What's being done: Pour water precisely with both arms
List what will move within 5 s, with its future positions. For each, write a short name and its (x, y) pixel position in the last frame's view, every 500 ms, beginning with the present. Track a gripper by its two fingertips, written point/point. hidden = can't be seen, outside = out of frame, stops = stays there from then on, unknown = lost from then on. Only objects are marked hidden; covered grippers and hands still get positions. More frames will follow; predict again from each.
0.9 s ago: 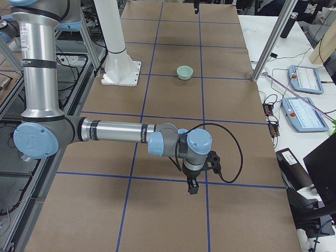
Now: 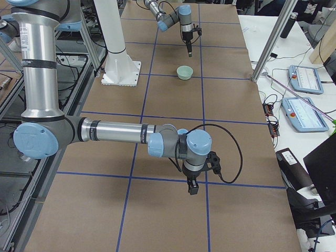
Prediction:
pale green bowl: (185, 72) (185, 72) (186, 70) (187, 68) (189, 60) (189, 42) (188, 36) (187, 30) stops
robot's left gripper: (189, 53)/(191, 57) (187, 64)/(188, 69) (185, 68)/(185, 70) (186, 66)/(186, 66) (190, 55)/(190, 55) (190, 37)/(190, 37) (189, 28)/(189, 28) (189, 28)/(189, 28) (192, 22)/(190, 24) (197, 7)/(194, 10) outside

